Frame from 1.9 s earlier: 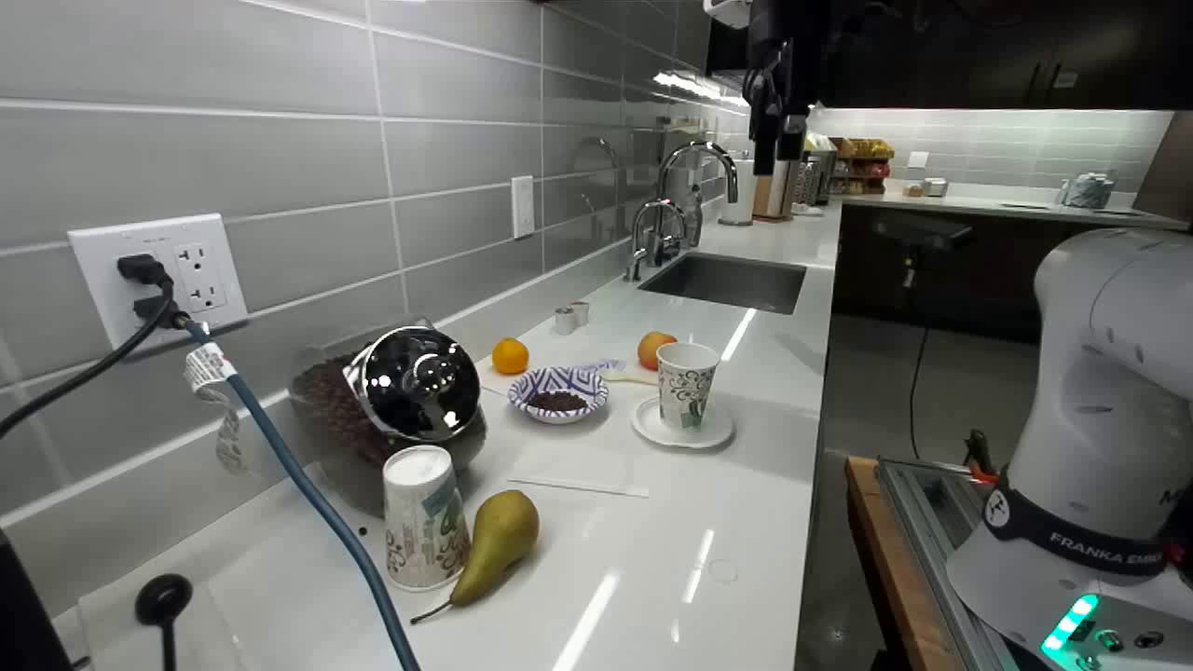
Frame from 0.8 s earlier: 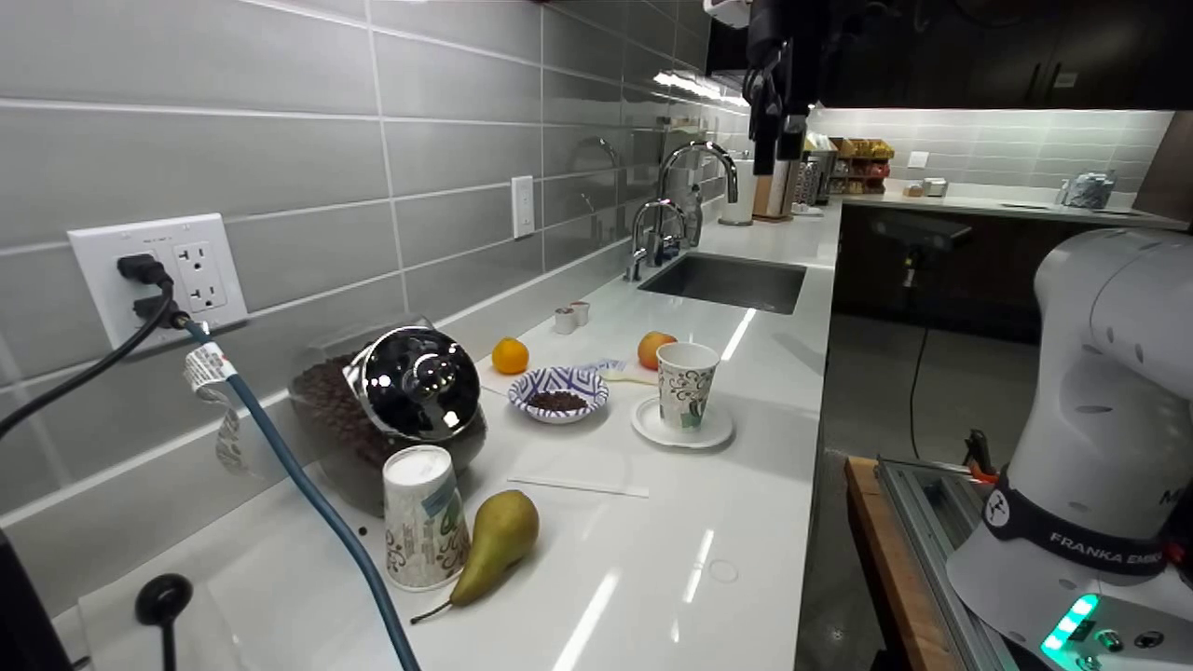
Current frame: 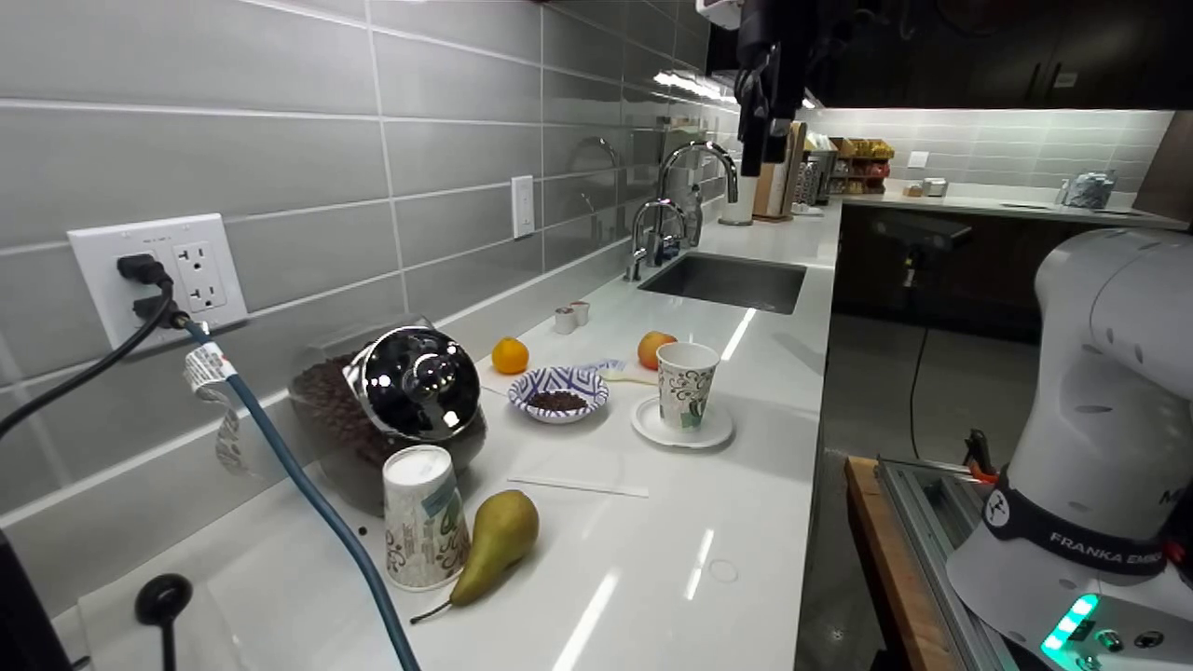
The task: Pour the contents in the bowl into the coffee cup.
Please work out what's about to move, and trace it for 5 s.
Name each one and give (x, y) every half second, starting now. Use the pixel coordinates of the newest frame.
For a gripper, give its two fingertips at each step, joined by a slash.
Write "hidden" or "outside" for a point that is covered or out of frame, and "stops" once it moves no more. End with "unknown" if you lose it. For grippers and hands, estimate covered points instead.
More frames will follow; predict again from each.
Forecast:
gripper: (749, 175)/(770, 162) (704, 206)/(709, 187) (681, 208)/(673, 190) (651, 213)/(639, 201) (610, 255)/(608, 247) (594, 269)/(598, 248) (588, 280)/(586, 261) (581, 298)/(572, 286) (566, 333)/(553, 327) (571, 347)/(558, 345) (570, 361)/(556, 362)

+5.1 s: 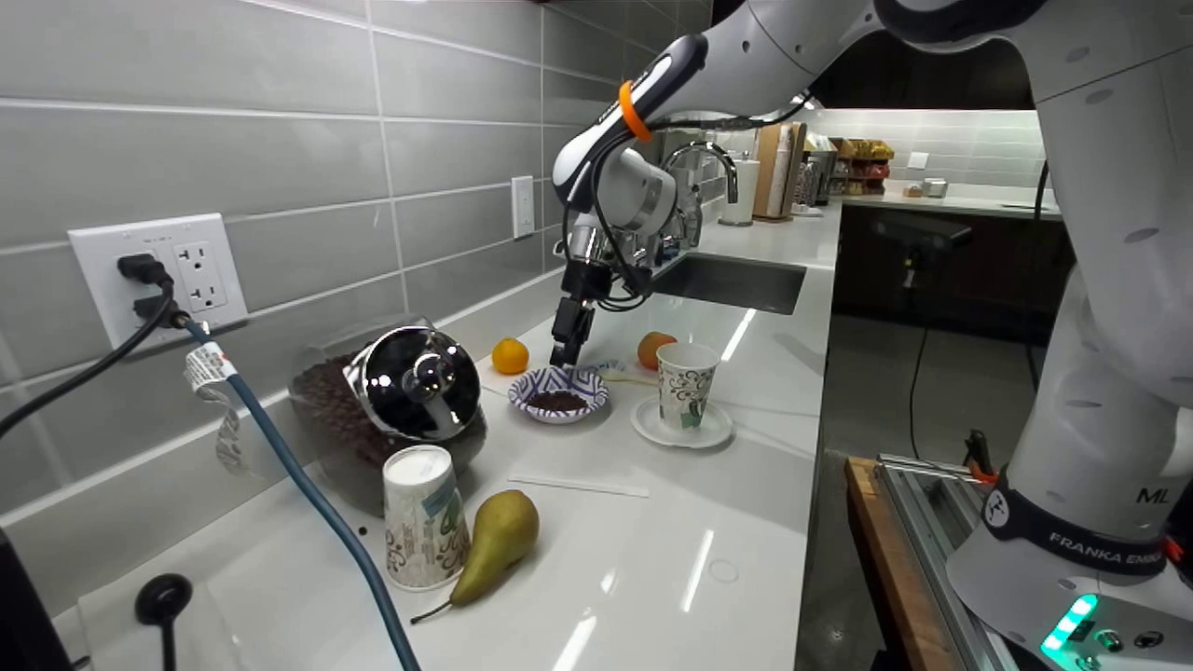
blue and white patterned paper bowl: (557, 395) (557, 395) (556, 398) (557, 403) (560, 406) (562, 405) (559, 394) (576, 367) (608, 333) (637, 301) (642, 290)
dark brown coffee beans: (557, 401) (557, 401) (555, 403) (556, 408) (559, 412) (561, 411) (559, 400) (576, 374) (606, 342) (635, 310) (640, 298)
gripper: (569, 363)/(556, 364) (575, 380)/(563, 383) (574, 389)/(566, 391) (574, 394)/(570, 395) (577, 396)/(574, 396) (577, 394)/(576, 394) (573, 388)/(572, 388) (576, 358)/(575, 358) (610, 332)/(609, 332) (658, 301)/(658, 300) (657, 289)/(656, 289)

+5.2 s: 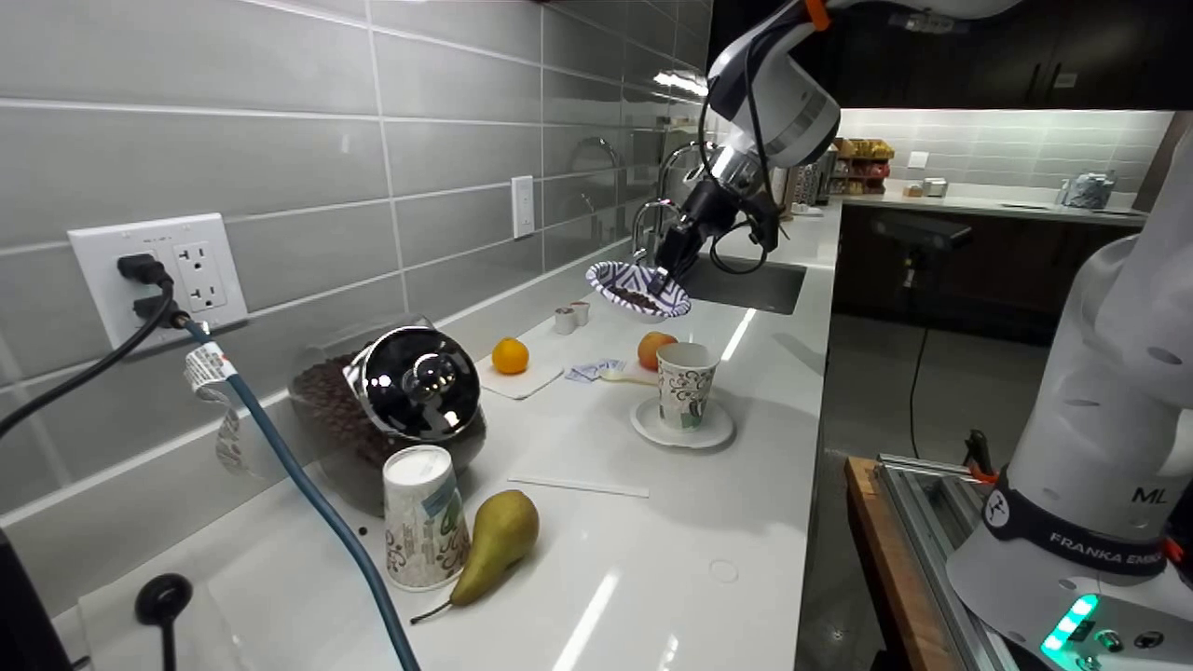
dark brown coffee beans: (636, 300) (637, 309) (641, 308) (644, 309) (645, 315) (646, 320) (647, 322) (651, 323) (655, 324) stops

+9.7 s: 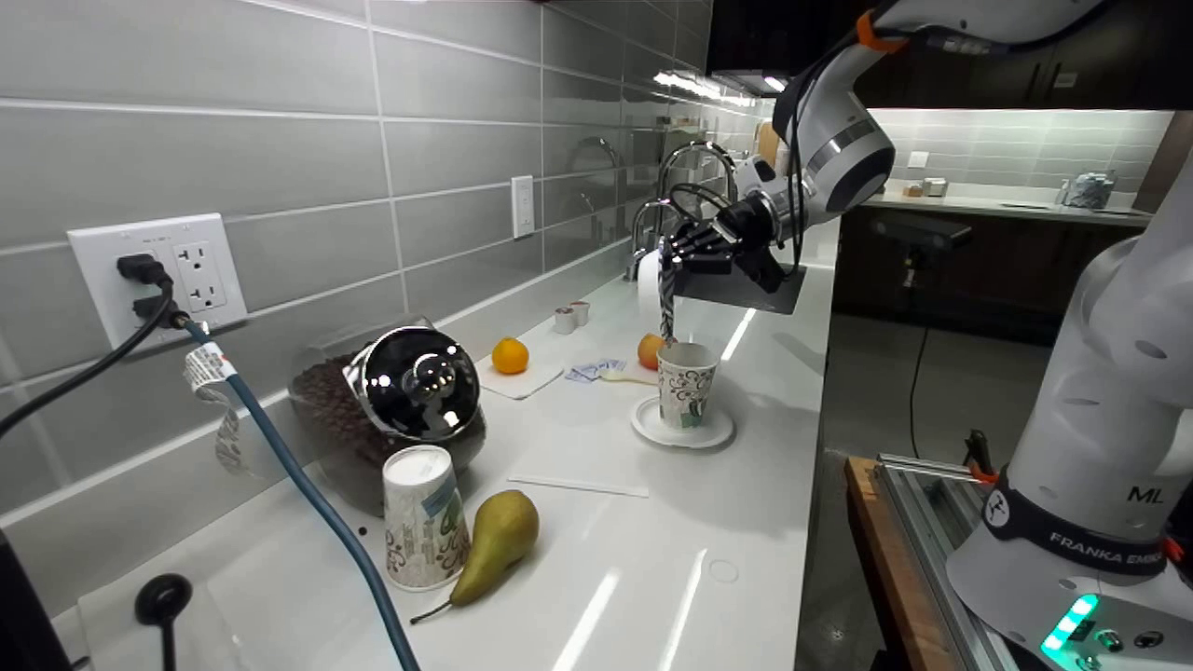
blue and white patterned paper bowl: (656, 293) (656, 291) (656, 270) (656, 260) (664, 249) (677, 237) (681, 241) (684, 248) (677, 239) (647, 233) (617, 283)
gripper: (652, 266)/(653, 267) (652, 264)/(652, 265) (652, 239)/(653, 240) (652, 231)/(653, 232) (658, 220)/(659, 222) (669, 202)/(670, 203) (671, 212)/(673, 213) (675, 231)/(676, 232) (666, 221)/(667, 221) (632, 224)/(634, 224) (604, 278)/(606, 278)

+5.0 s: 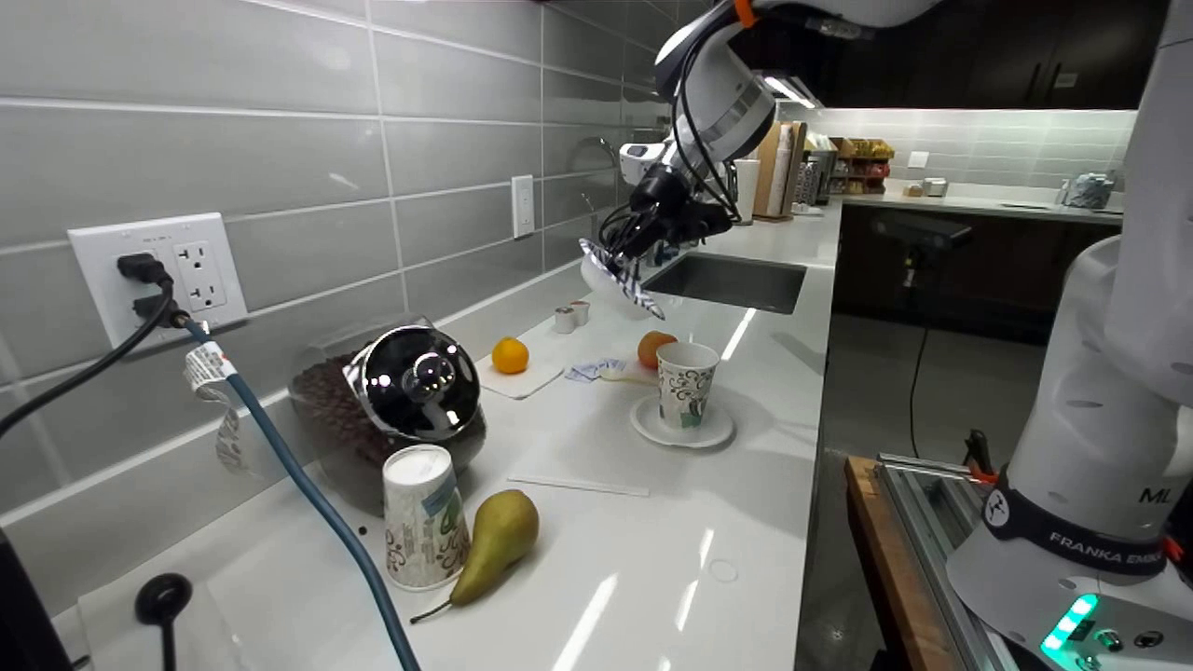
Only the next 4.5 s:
blue and white patterned paper bowl: (617, 283) (610, 306) (591, 328) (571, 349) (552, 371) (559, 393) (561, 404) stops
gripper: (604, 278)/(606, 278) (598, 299)/(600, 299) (587, 303)/(587, 302) (558, 323)/(558, 323) (559, 365)/(559, 365) (568, 381)/(567, 381) (578, 377)/(572, 378) (594, 322)/(580, 330) (634, 288)/(617, 301) (701, 243)/(688, 242)

